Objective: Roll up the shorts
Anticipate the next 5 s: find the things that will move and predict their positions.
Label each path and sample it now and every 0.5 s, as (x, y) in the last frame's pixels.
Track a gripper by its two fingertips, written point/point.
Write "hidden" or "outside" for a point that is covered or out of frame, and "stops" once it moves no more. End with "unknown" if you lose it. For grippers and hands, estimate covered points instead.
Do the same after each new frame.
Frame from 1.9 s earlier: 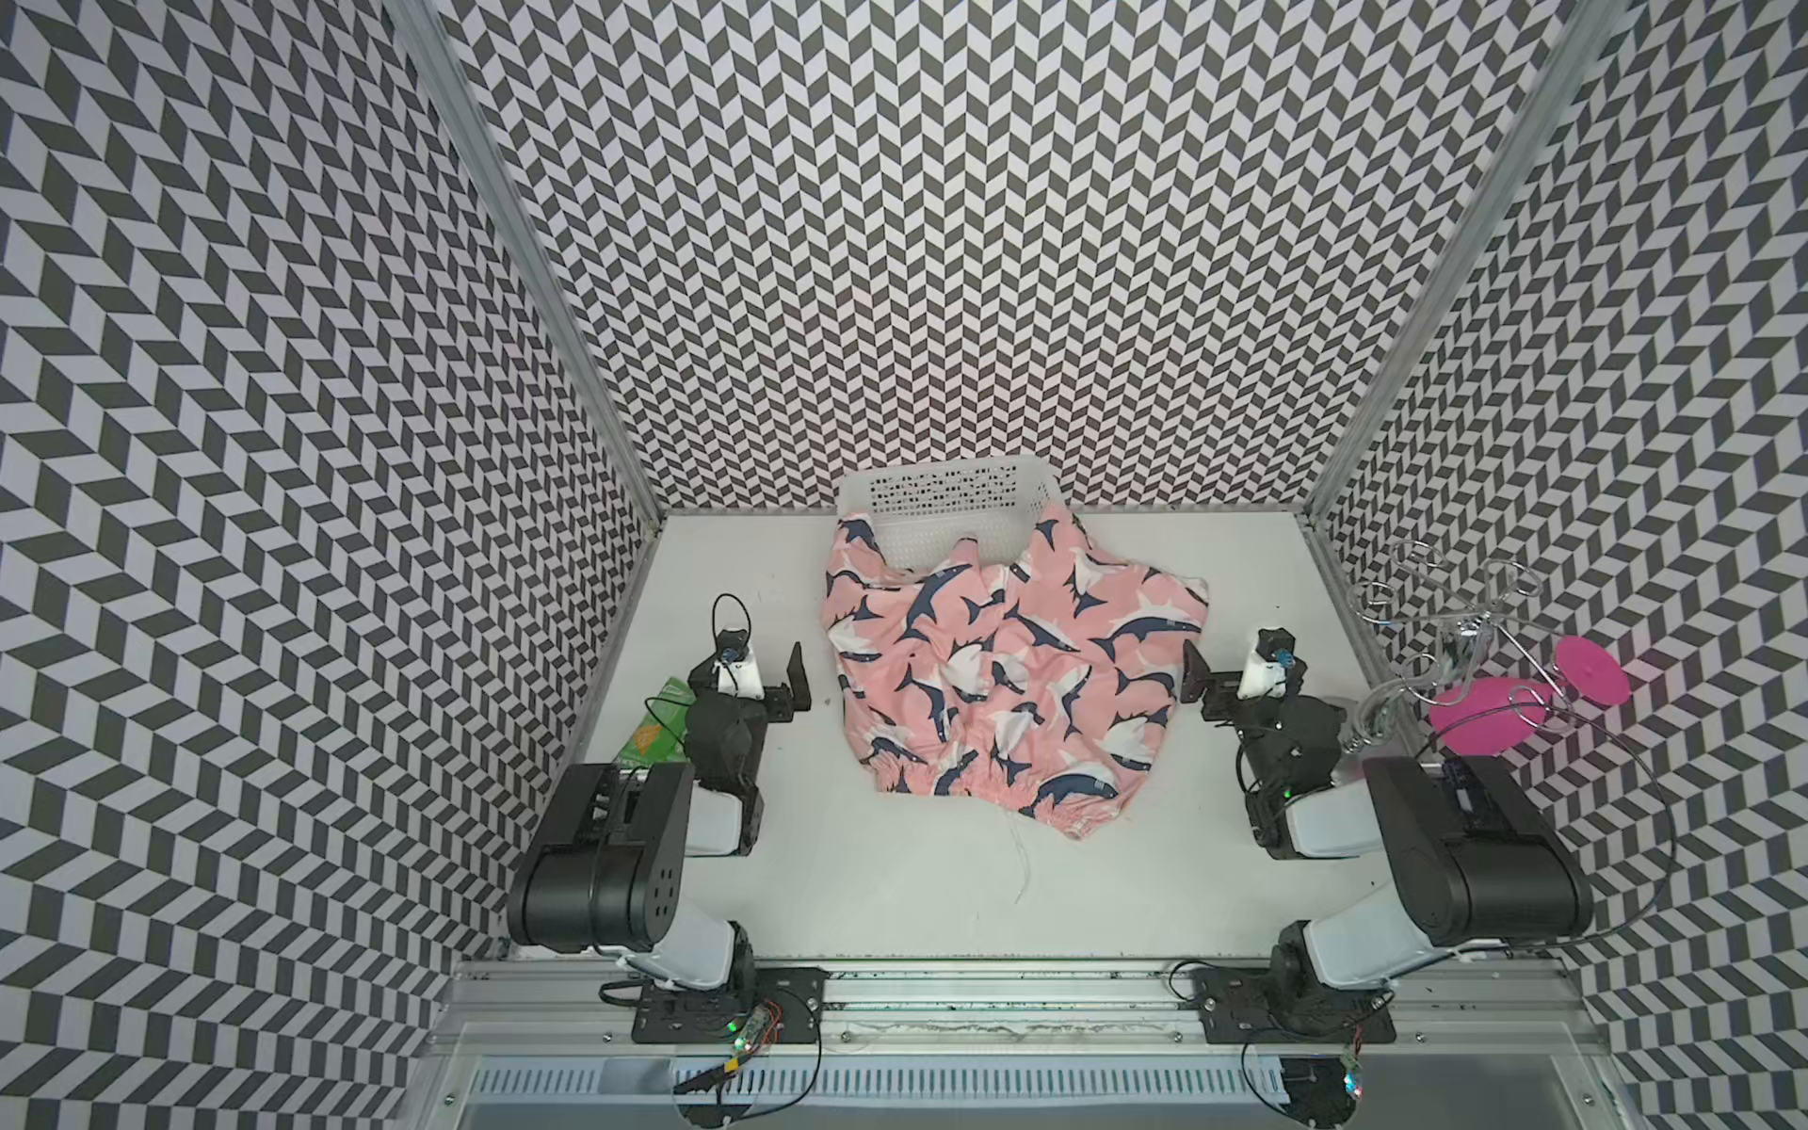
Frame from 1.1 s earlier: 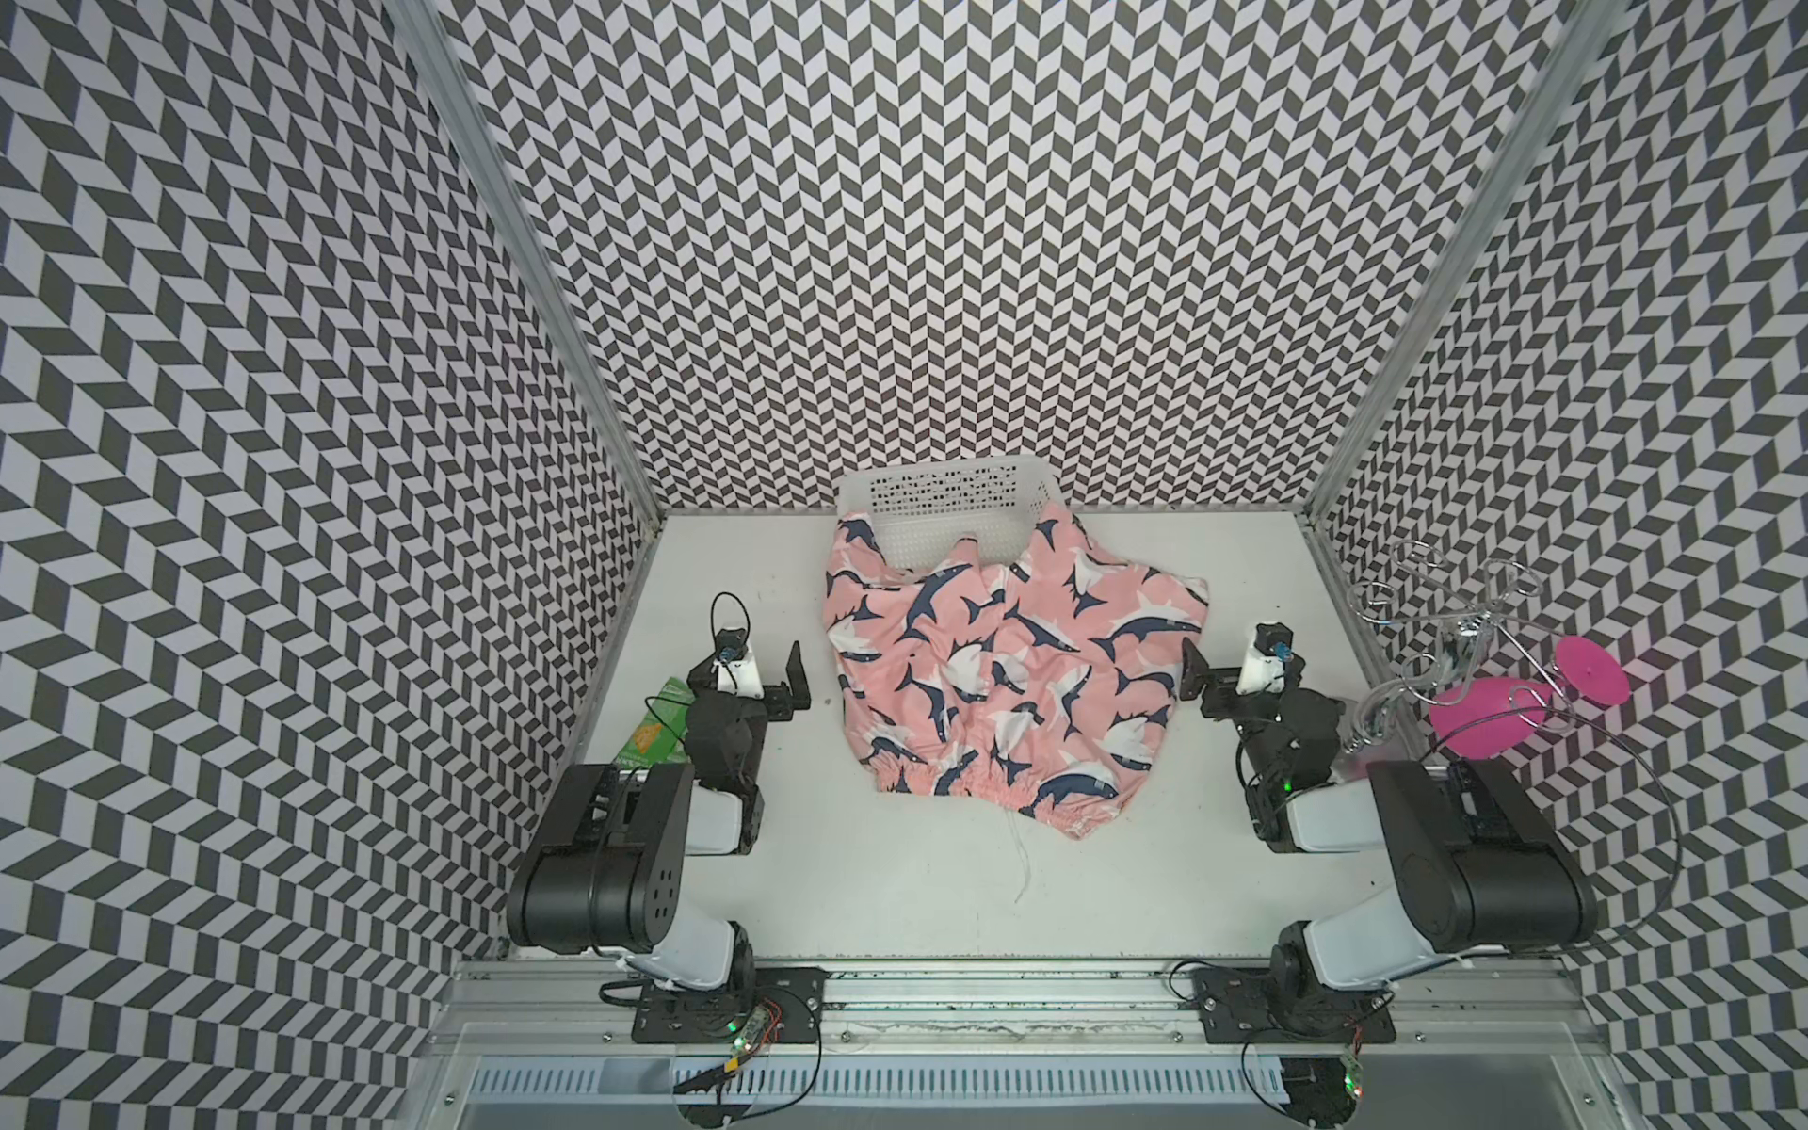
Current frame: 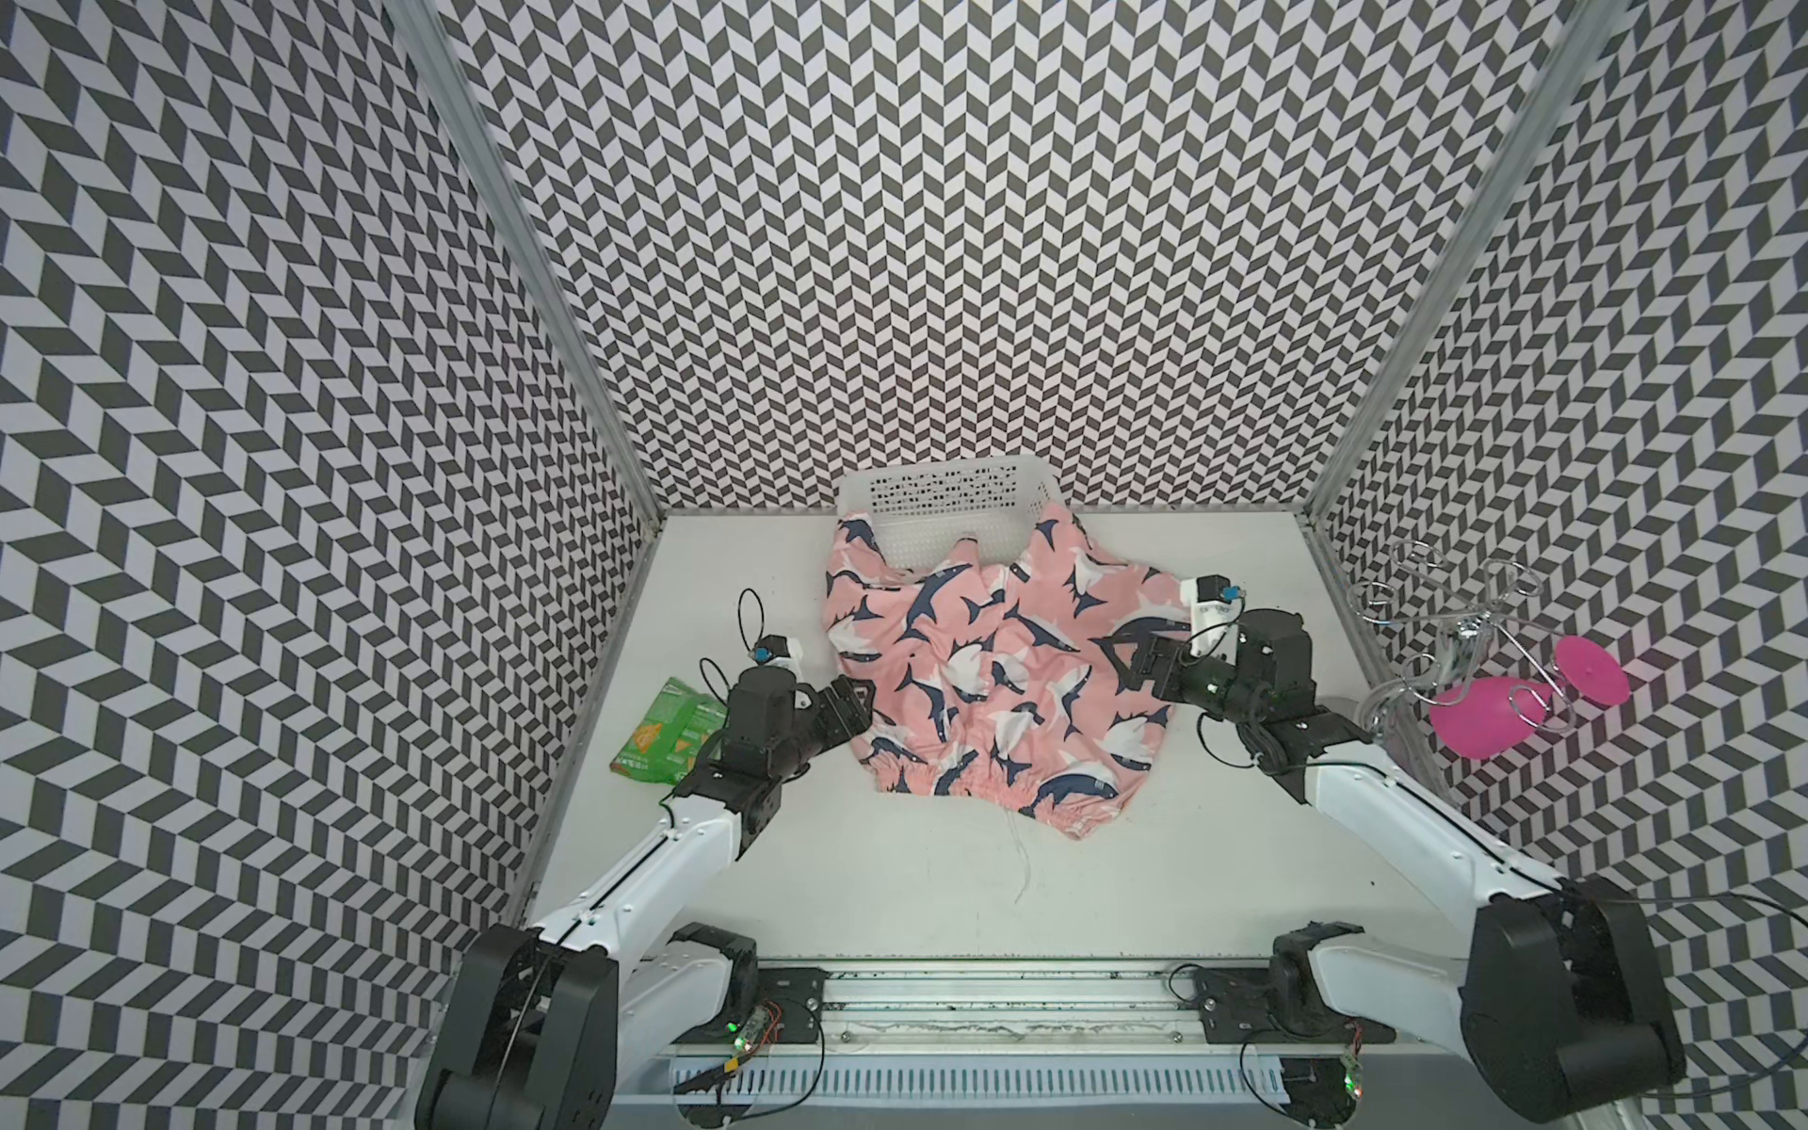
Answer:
robot's left gripper: (832, 706)/(874, 686) (872, 759)/(900, 747) (849, 710)/(850, 709) (833, 691)/(883, 678) (954, 768)/(1011, 792) (987, 804)/(1027, 833) (987, 817)/(990, 819) (972, 814)/(975, 816) (964, 816)/(968, 819) (1000, 798)/(1002, 799) (1003, 800)/(1005, 802)
robot's right gripper: (1101, 643)/(1144, 651) (1095, 706)/(1140, 711) (1098, 714)/(1144, 720) (1098, 694)/(1149, 703) (1128, 671)/(1177, 691) (1135, 675)/(1182, 700) (1149, 680)/(1194, 712) (1166, 690)/(1204, 723) (1170, 700)/(1175, 705) (1203, 574)/(1205, 575) (1261, 558)/(1263, 559)

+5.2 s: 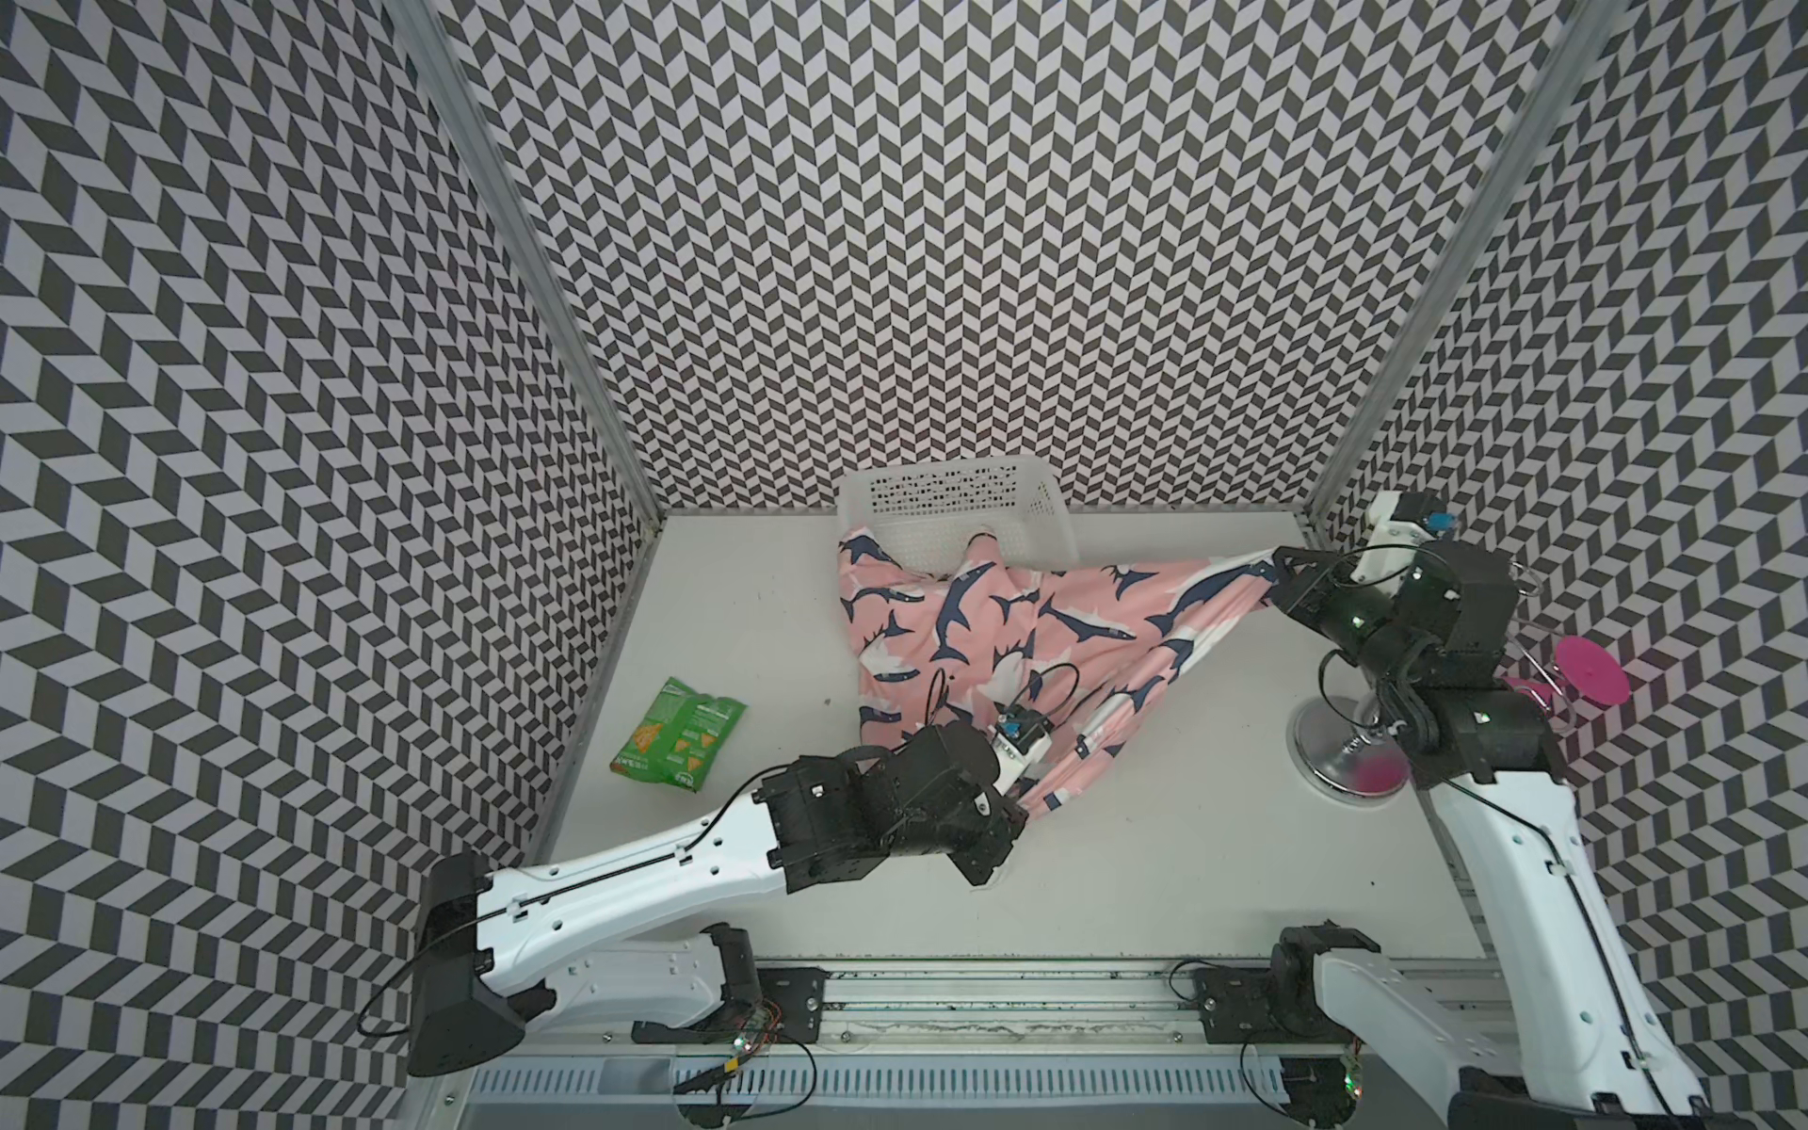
pink shark-print shorts: (1020, 653) (993, 669) (957, 690) (930, 700) (904, 689) (889, 686) (889, 689) (894, 678) (896, 675) (904, 673) (924, 667)
white plastic basket: (955, 520) (955, 520) (955, 520) (955, 520) (955, 520) (955, 520) (955, 520) (955, 520) (955, 520) (977, 521) (1031, 525)
robot's left gripper: (1022, 818)/(1023, 821) (1020, 861)/(1022, 863) (944, 856)/(946, 856) (876, 870)/(878, 869) (825, 825)/(826, 823) (777, 828)/(779, 826) (745, 826)/(783, 788) (812, 778)/(864, 751) (826, 798)/(869, 780) stops
robot's right gripper: (1282, 552)/(1284, 553) (1221, 593)/(1223, 594) (1004, 514)/(1005, 514) (898, 545)/(900, 545) (882, 497)/(884, 497) (866, 537)/(868, 536) (836, 525)/(869, 515) (991, 482)/(1031, 486) (1031, 496)/(1065, 505) (1069, 521)/(1093, 528) (1137, 527)/(1172, 539)

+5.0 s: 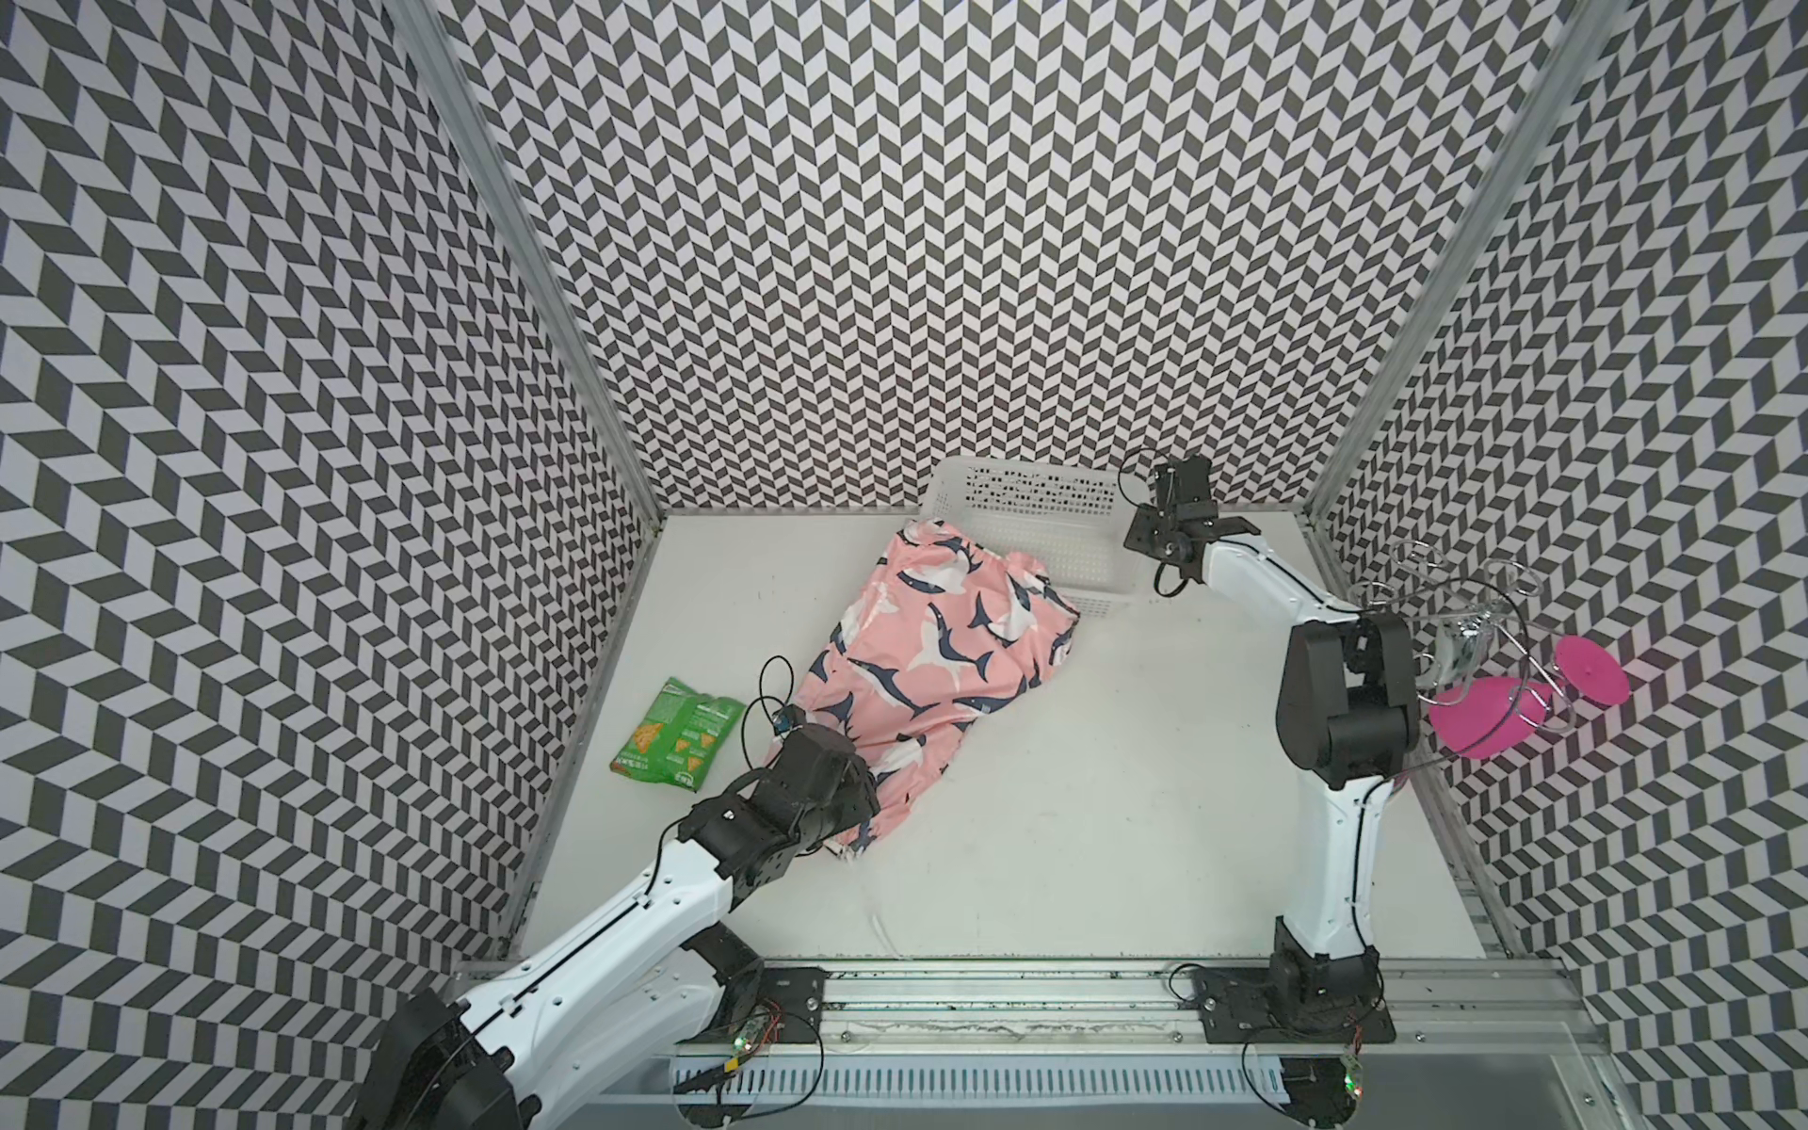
pink shark-print shorts: (924, 667) (927, 669) (932, 672) (935, 675) (935, 675) (935, 678) (970, 670) (1003, 656) (998, 655) (962, 669) (948, 679)
white plastic basket: (1031, 525) (1040, 526) (1056, 528) (1071, 531) (1071, 531) (1076, 534) (1133, 533) (1175, 532) stops
robot's left gripper: (830, 798)/(871, 779) (824, 804)/(861, 784) (821, 806)/(857, 783) (817, 812)/(853, 789) (817, 814)/(853, 790) (818, 815)/(855, 791) (816, 817)/(854, 793) (819, 792)/(870, 760) (857, 778)/(895, 756) (841, 754)/(842, 753) (786, 772)/(829, 743)
robot's right gripper: (1137, 527)/(1172, 539) (1045, 527)/(1080, 533) (1115, 521)/(1149, 534) (1069, 513)/(1110, 522) (953, 501)/(990, 510) (954, 535)/(990, 545) (1042, 519)/(1081, 533) (1039, 500)/(1086, 508) (1024, 629)/(1064, 627) (1023, 690)/(1059, 686) (1018, 671)/(1060, 666)

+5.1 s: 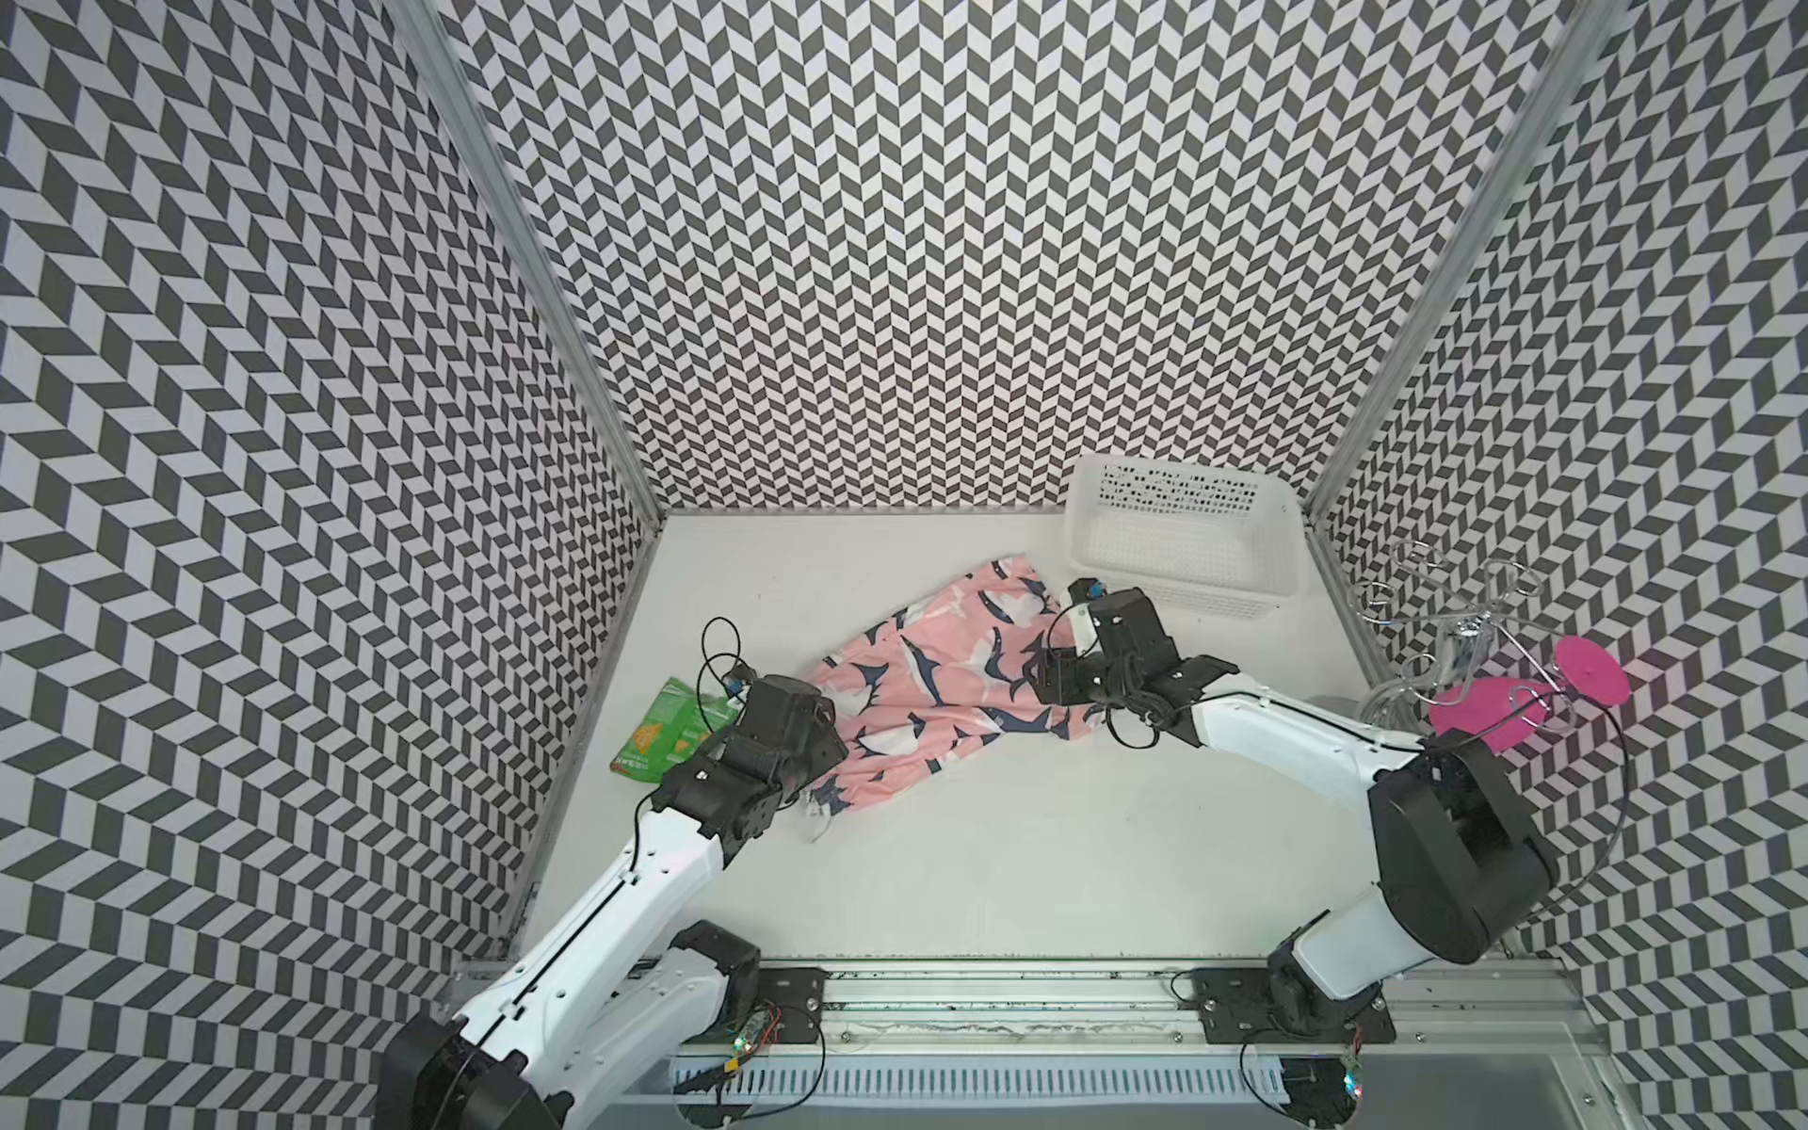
pink shark-print shorts: (946, 681) (947, 683) (944, 686) (944, 688) (944, 689) (926, 696) (903, 680) (900, 671) stops
robot's left gripper: (792, 755)/(831, 728) (847, 738)/(878, 722) (832, 800)/(855, 786) (828, 800)/(851, 787) (825, 803)/(856, 785) (785, 707)/(824, 684) (803, 782)/(835, 763) (863, 775)/(905, 756) (821, 804)/(869, 772) (821, 806)/(868, 770) (801, 807)/(842, 770)
robot's right gripper: (1027, 668)/(1070, 664) (1084, 642)/(1127, 647) (1087, 635)/(1089, 635) (1072, 647)/(1099, 650) (1100, 645)/(1110, 646) (1009, 714)/(1031, 709) (986, 684)/(1005, 684) (976, 618)/(1002, 616) (932, 774)/(950, 760) (964, 806)/(978, 798) (923, 766)/(938, 755)

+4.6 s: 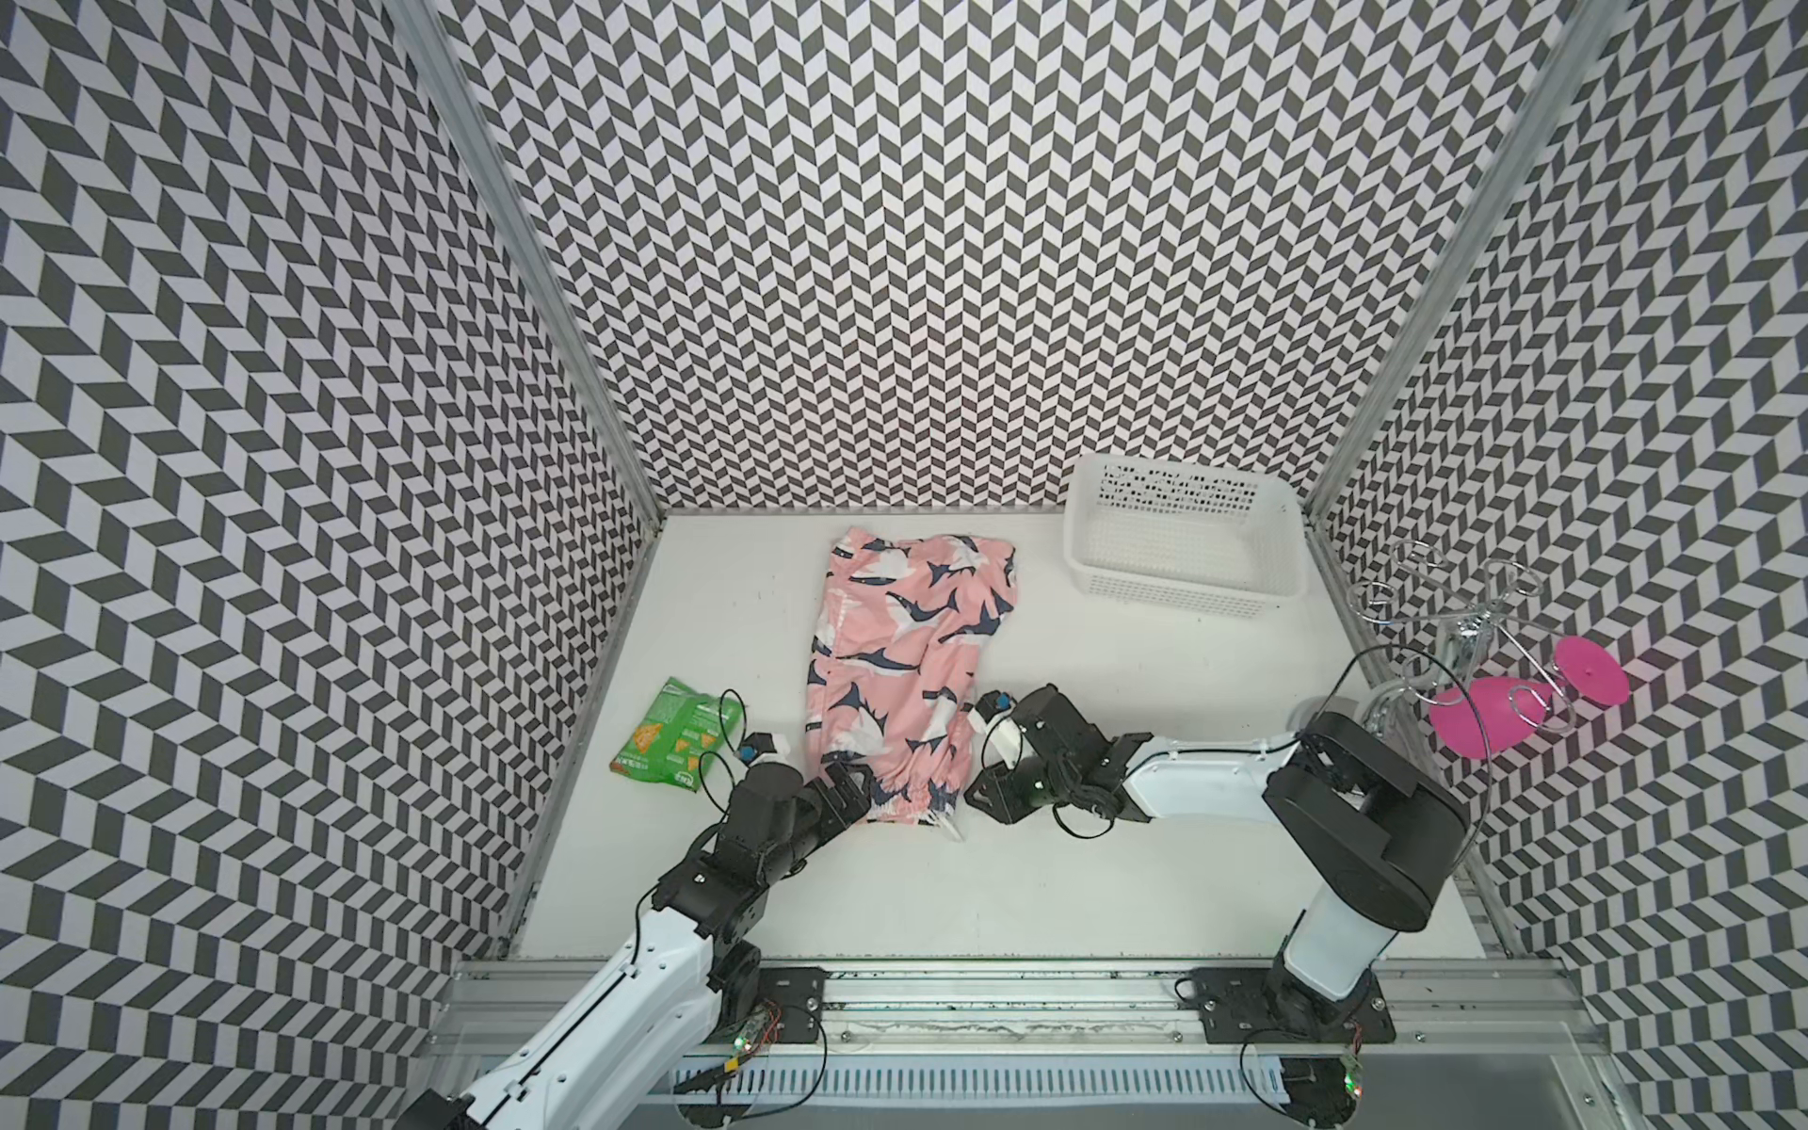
robot's left gripper: (819, 806)/(867, 770) (799, 811)/(842, 771) (815, 801)/(859, 763) (873, 783)/(909, 759) (893, 771)/(909, 763) (893, 770)/(895, 769) (884, 764)/(885, 762) (884, 762)/(885, 760) (854, 773)/(878, 753) (788, 741)/(830, 709) (777, 745)/(805, 721)
robot's right gripper: (965, 801)/(979, 793) (906, 762)/(920, 751) (947, 785)/(958, 780) (942, 783)/(952, 778) (941, 783)/(950, 779) (950, 791)/(977, 767) (920, 844)/(949, 785) (897, 806)/(923, 760) (901, 809)/(903, 803) (851, 845)/(852, 839) (865, 818)/(867, 814)

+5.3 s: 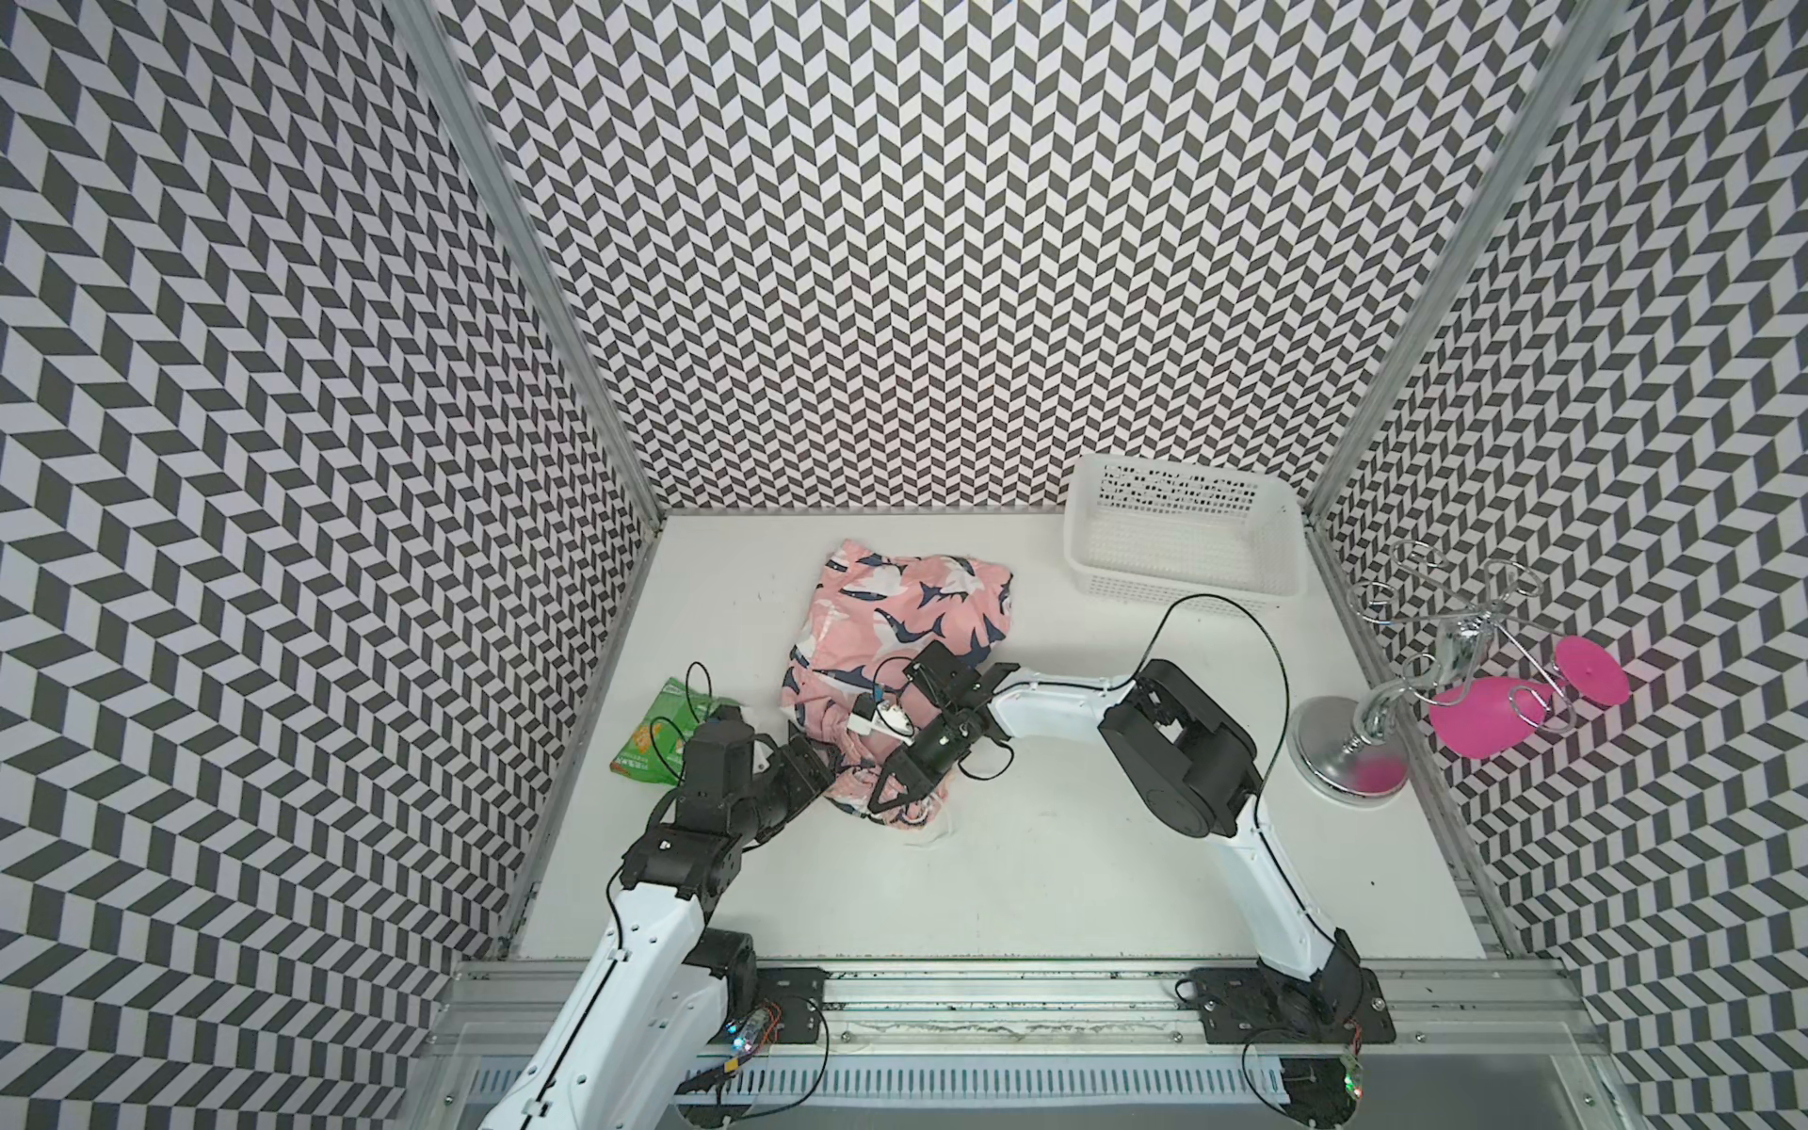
robot's left gripper: (803, 782)/(837, 749) (825, 802)/(857, 769) (830, 776)/(854, 752) (839, 755)/(839, 754) (840, 752)/(841, 752) (847, 754)/(848, 753) (849, 751)/(850, 750) (851, 753)/(851, 752) (848, 751)/(850, 748) (796, 734)/(827, 694) (778, 748)/(808, 709)
robot's right gripper: (871, 809)/(873, 807) (879, 800)/(881, 799) (877, 800)/(879, 800) (887, 790)/(896, 788) (898, 804)/(916, 769) (881, 821)/(901, 773) (884, 814)/(902, 771) (880, 817)/(898, 776) (889, 775)/(891, 770) (844, 808)/(845, 803) (867, 815)/(869, 811)

